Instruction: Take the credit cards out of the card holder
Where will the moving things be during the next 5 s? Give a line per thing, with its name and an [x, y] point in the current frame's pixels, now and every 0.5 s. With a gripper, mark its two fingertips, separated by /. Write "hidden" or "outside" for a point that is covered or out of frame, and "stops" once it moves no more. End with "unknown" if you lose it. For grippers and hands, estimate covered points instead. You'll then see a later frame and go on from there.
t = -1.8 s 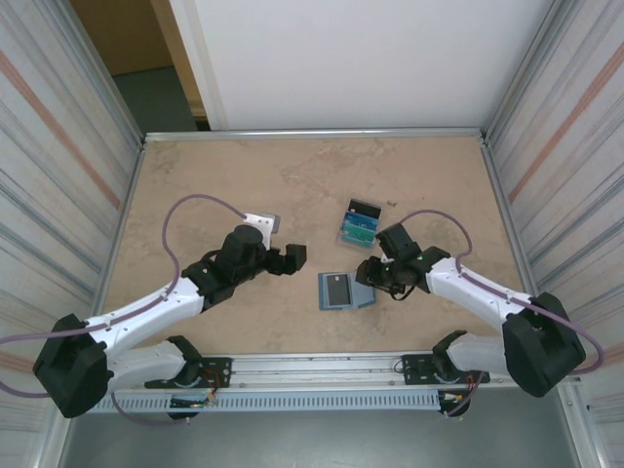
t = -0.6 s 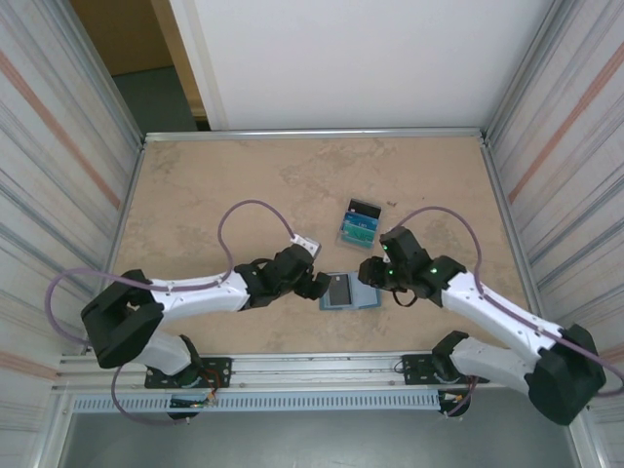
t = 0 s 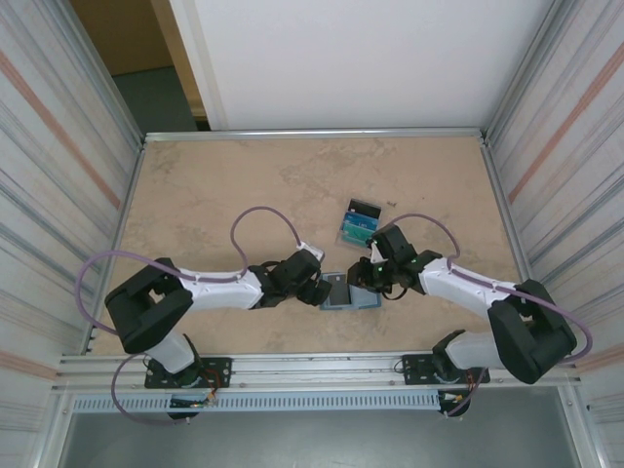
robot's right gripper: [346, 280]/[352, 283] [346, 286]/[350, 288] [344, 287]/[346, 288] [338, 285]/[340, 286] [337, 284]/[339, 285] [342, 285]/[344, 286] [342, 285]/[344, 287] [341, 286]/[341, 287] [342, 288]/[342, 288] [347, 288]/[347, 288] [346, 287]/[349, 288]

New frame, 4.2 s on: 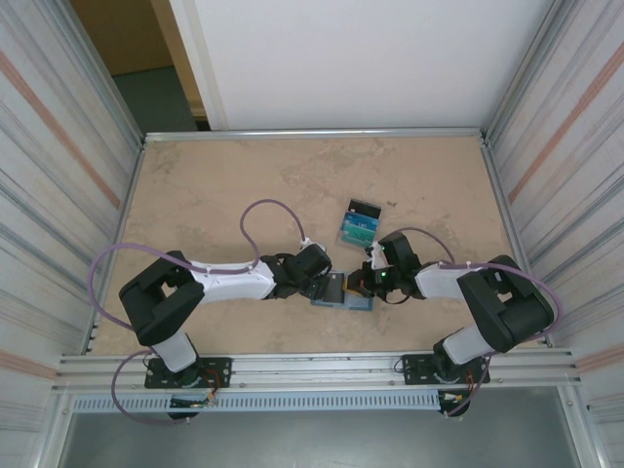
black credit card: [333, 288] [334, 288] [334, 288] [334, 288] [334, 287] [334, 286] [337, 286] [349, 285] [360, 281] [363, 260] [368, 233]
robot's left gripper: [297, 270]/[321, 280] [298, 270]/[321, 280] [290, 268]/[315, 280] [295, 264]/[323, 278] [294, 267]/[322, 280] [294, 267]/[322, 280] [294, 266]/[322, 279] [293, 265]/[321, 279] [290, 262]/[318, 277] [288, 251]/[319, 267] [287, 238]/[320, 252]
robot's right gripper: [343, 287]/[343, 287] [347, 288]/[347, 288] [348, 284]/[352, 286] [342, 289]/[347, 291] [337, 289]/[342, 292] [338, 287]/[340, 288] [342, 286]/[342, 286] [353, 285]/[353, 285] [364, 283]/[364, 283] [365, 260]/[365, 260] [368, 231]/[369, 231]

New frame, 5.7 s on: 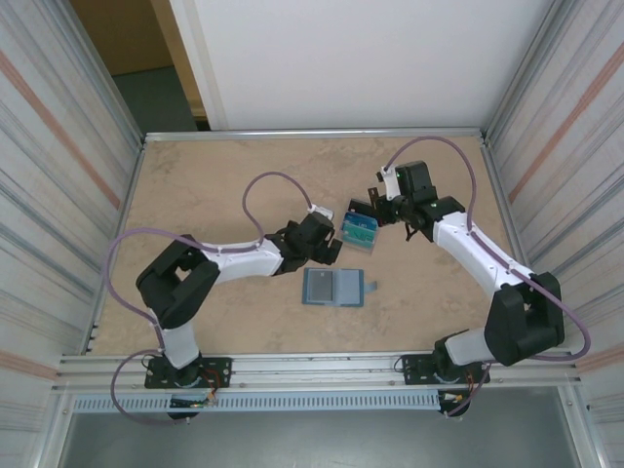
robot's left gripper: [303, 228]/[334, 241] [306, 225]/[336, 236] [306, 220]/[336, 231] [305, 219]/[335, 230] [302, 216]/[332, 227] [292, 209]/[325, 219] [285, 203]/[319, 213] [280, 202]/[315, 212] stops

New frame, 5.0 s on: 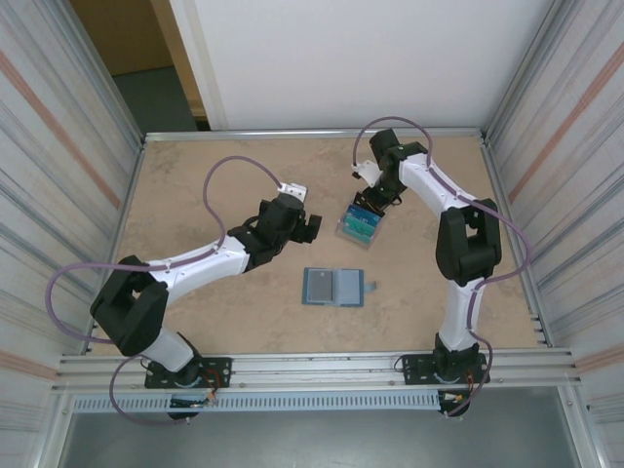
black credit card: [368, 206] [367, 206] [355, 205] stops
robot's left gripper: [278, 204]/[312, 214] [277, 203]/[312, 213] [277, 203]/[311, 213] [276, 203]/[311, 212] [276, 203]/[311, 212] [266, 202]/[302, 209] [233, 218]/[269, 215] [213, 252]/[247, 244] [211, 260]/[244, 251] [215, 257]/[248, 249] [225, 249]/[260, 246]
robot's right gripper: [374, 204]/[374, 203] [366, 205]/[366, 205] [355, 204]/[355, 204] [356, 203]/[356, 203] [356, 201]/[360, 198] [361, 197]/[367, 193] [340, 248]/[358, 241] [314, 289]/[325, 285] [308, 293]/[322, 289] [308, 293]/[320, 291] [316, 292]/[321, 291]

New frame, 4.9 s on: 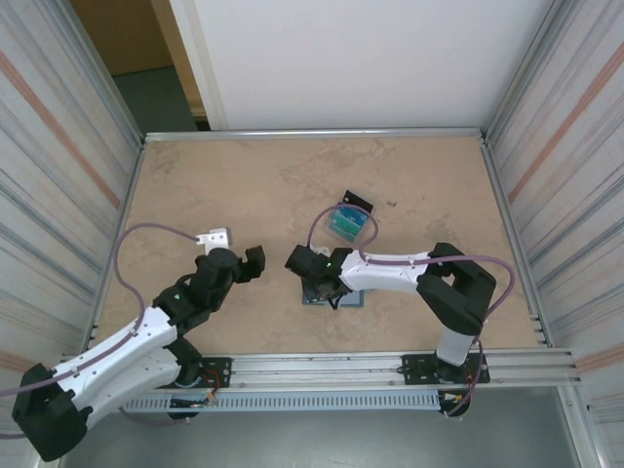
blue card holder wallet: [333, 287] [338, 287] [346, 286] stops
black credit card: hidden [324, 288] [333, 287] [335, 287] [336, 287] [336, 287] [336, 287] [334, 287] [332, 286] [334, 285] [337, 285]
robot's left gripper: [220, 251]/[255, 246] [240, 241]/[276, 243] [258, 239]/[293, 244] [282, 249]/[316, 260] [290, 263]/[322, 275] [291, 267]/[323, 280] [293, 266]/[324, 280] [291, 265]/[322, 280] stops
robot's right gripper: [313, 292]/[320, 291] [325, 292]/[332, 291] [345, 288]/[354, 287] [367, 284]/[375, 285] [357, 274]/[363, 276] [345, 287]/[349, 288] [346, 288]/[349, 289] [342, 289]/[344, 290] [340, 289]/[341, 290] [344, 288]/[345, 288] [349, 288]/[350, 288]

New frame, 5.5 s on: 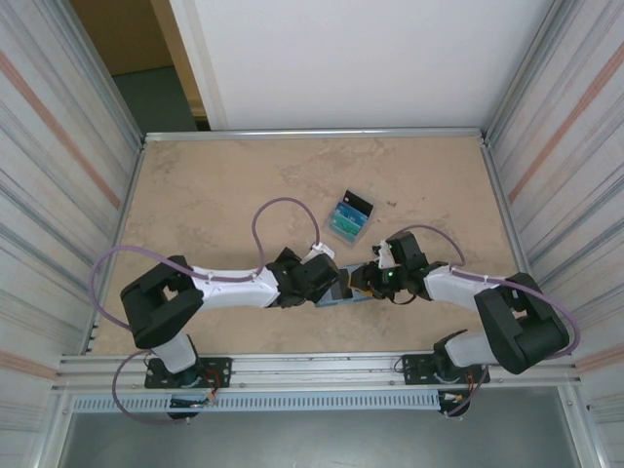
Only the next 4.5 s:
black credit card: [340, 285] [340, 285] [340, 283] [340, 280] [339, 277] [358, 273] [366, 248] [362, 216] [360, 197] [358, 196]
robot's left gripper: [293, 255]/[321, 276] [302, 254]/[332, 273] [299, 259]/[327, 277] [300, 252]/[327, 272] [301, 251]/[328, 271] [297, 250]/[323, 272] [291, 251]/[314, 276] [302, 262]/[325, 289] [297, 268]/[319, 295] [289, 265]/[312, 290]
robot's right gripper: [347, 284]/[354, 288] [347, 281]/[352, 284] [345, 281]/[350, 284] [341, 278]/[344, 280] [343, 276]/[344, 276] [360, 272]/[360, 272] [369, 244]/[369, 244] [361, 214]/[362, 214] [360, 193]/[360, 193] [359, 190]/[359, 190]

